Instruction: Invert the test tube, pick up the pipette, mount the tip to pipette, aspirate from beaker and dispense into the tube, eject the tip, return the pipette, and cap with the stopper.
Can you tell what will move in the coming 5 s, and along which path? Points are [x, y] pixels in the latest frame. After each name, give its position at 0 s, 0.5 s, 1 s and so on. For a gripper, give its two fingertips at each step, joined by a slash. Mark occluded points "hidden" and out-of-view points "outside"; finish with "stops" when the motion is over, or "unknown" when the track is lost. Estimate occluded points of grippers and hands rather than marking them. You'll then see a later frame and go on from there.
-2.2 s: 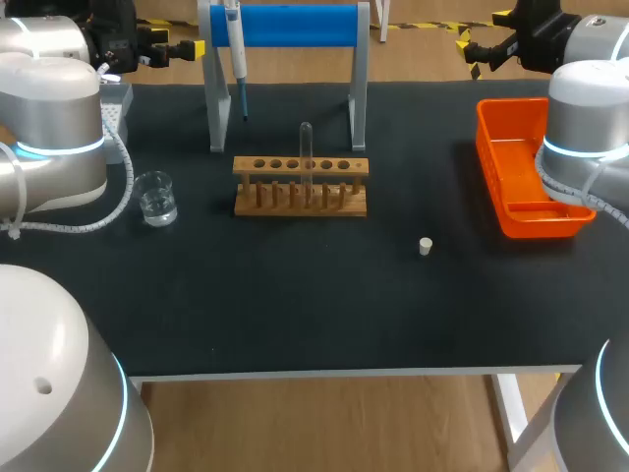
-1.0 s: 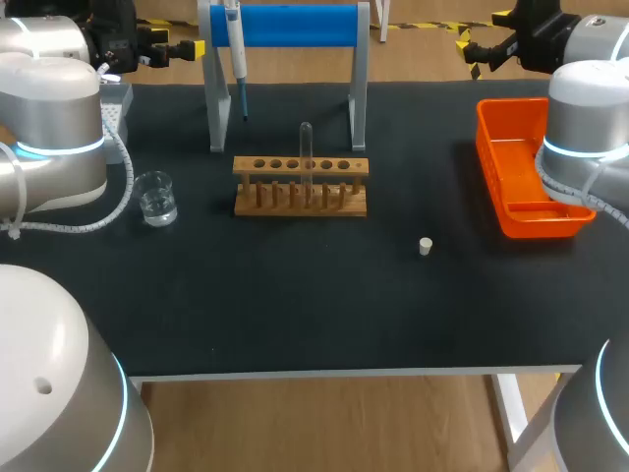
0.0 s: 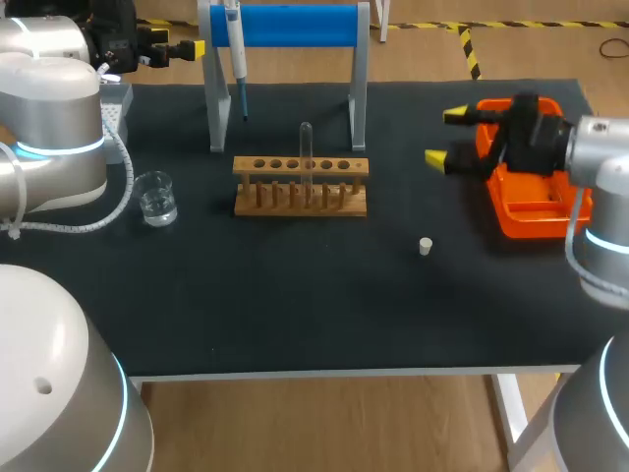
robot's left gripper: [169, 34]/[201, 44] [169, 34]/[201, 44] [169, 34]/[201, 44] [190, 64]/[221, 82] [216, 133]/[243, 164] [218, 150]/[243, 183] stops
robot's right gripper: [423, 153]/[439, 119] [413, 198]/[425, 159] [413, 198]/[425, 158] [413, 197]/[425, 158] [413, 198]/[425, 158] [413, 198]/[425, 158] [410, 195]/[421, 156] [377, 168]/[381, 129] [337, 157]/[336, 122] [320, 155]/[315, 122] [307, 156]/[301, 128]

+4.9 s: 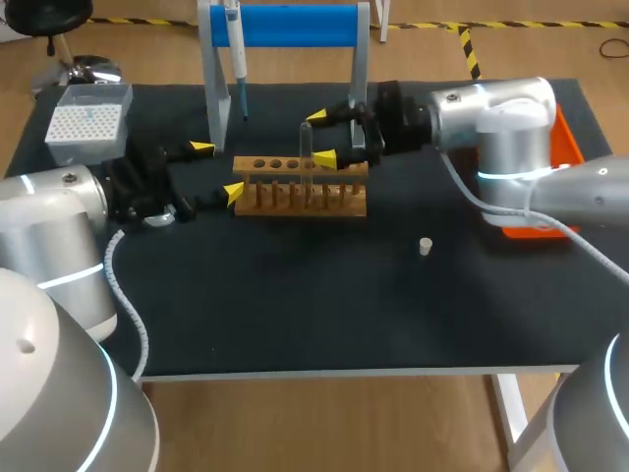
clear glass test tube: [307, 163] [307, 163] [307, 163] [307, 163] [307, 162] [307, 159] [307, 154] [308, 148] [308, 136] [319, 130] [329, 129]
robot's right gripper: [309, 157]/[303, 127] [299, 154]/[295, 131] [293, 151]/[291, 135] [290, 150]/[288, 137] [290, 147]/[289, 140] [290, 144]/[288, 137] [290, 139]/[289, 132] [292, 133]/[291, 126] [292, 120]/[291, 112] [295, 109]/[294, 101] [316, 107]/[315, 98]

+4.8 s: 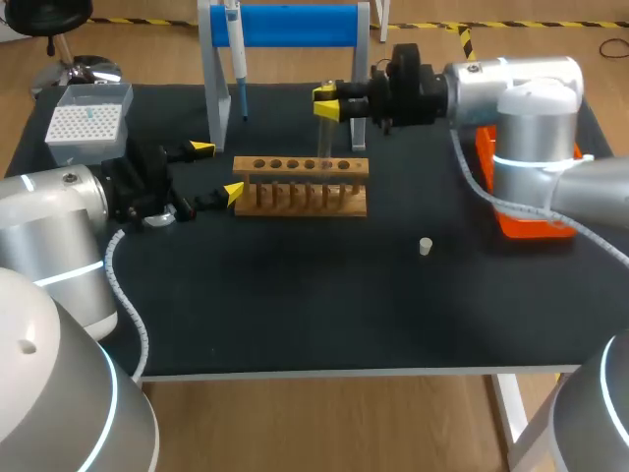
clear glass test tube: [326, 126] [332, 133] [334, 135] [340, 139] [348, 153] [353, 159] [358, 162] stops
robot's left gripper: [216, 151]/[241, 184] [216, 151]/[241, 184] [216, 151]/[241, 184] [216, 151]/[241, 184] [216, 151]/[241, 184] [216, 151]/[241, 184] [216, 151]/[241, 184] [216, 151]/[241, 184] [216, 151]/[241, 184] [222, 140]/[245, 182] [219, 127]/[233, 180]
robot's right gripper: [310, 106]/[309, 98] [316, 107]/[316, 99] [317, 108]/[317, 102] [322, 101]/[321, 101] [330, 109]/[329, 115] [333, 122]/[333, 131] [334, 125]/[333, 134] stops

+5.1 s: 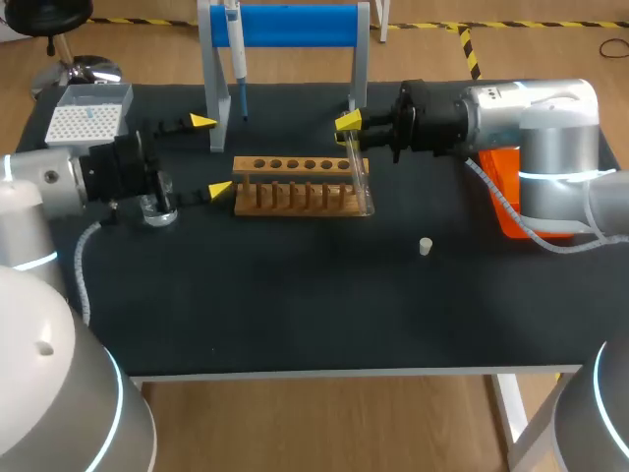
robot's left gripper: [217, 127]/[231, 180] [235, 129]/[247, 183] [246, 134]/[254, 182] [289, 152]/[285, 190] [326, 159]/[324, 198] [360, 168]/[355, 206] [374, 167]/[367, 201] [376, 172]/[371, 198] [377, 176]/[373, 194] [376, 182]/[375, 190] [374, 181]/[373, 190]
robot's right gripper: [332, 127]/[332, 137] [333, 127]/[332, 137] [333, 127]/[332, 137] [333, 127]/[332, 137] [333, 127]/[332, 137] [333, 127]/[332, 137] [333, 127]/[332, 137] [333, 127]/[332, 137] [333, 127]/[332, 137] [333, 125]/[332, 137] [333, 111]/[332, 151]

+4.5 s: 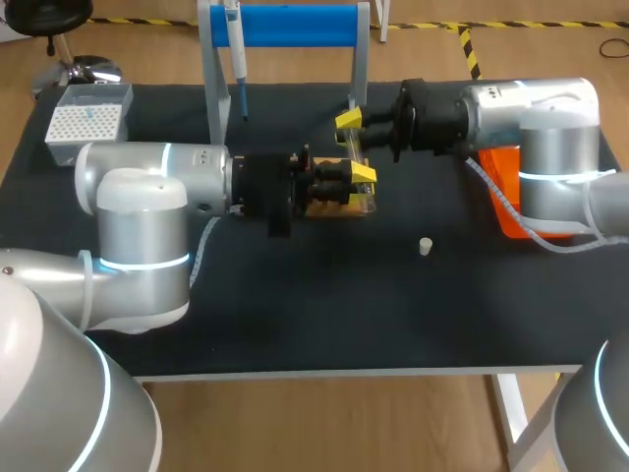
robot's right gripper: [333, 125]/[332, 137] [333, 111]/[332, 151] [351, 114]/[348, 147] [401, 140]/[402, 150] [389, 170]/[397, 155] [375, 186]/[388, 160] [355, 190]/[369, 162] [345, 191]/[361, 161] [342, 193]/[358, 162] stops

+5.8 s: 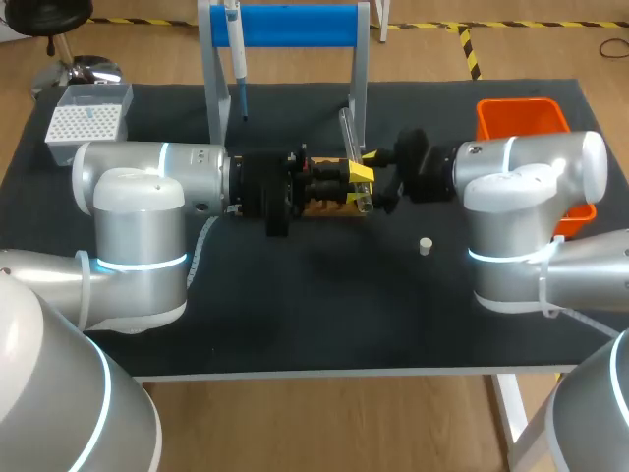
clear glass test tube: [355, 161] [354, 147] [347, 130] [335, 119] [329, 109] [329, 99] [328, 92] [324, 98] [319, 105] [315, 110] [311, 116]
robot's left gripper: [374, 181]/[372, 190] [375, 168]/[373, 178] [365, 129]/[365, 143] [346, 100]/[348, 111] [344, 70]/[346, 78] [343, 61]/[345, 70] [343, 62]/[345, 70] [341, 64]/[344, 72] [333, 70]/[335, 77] [325, 74]/[328, 81] [321, 79]/[323, 86]

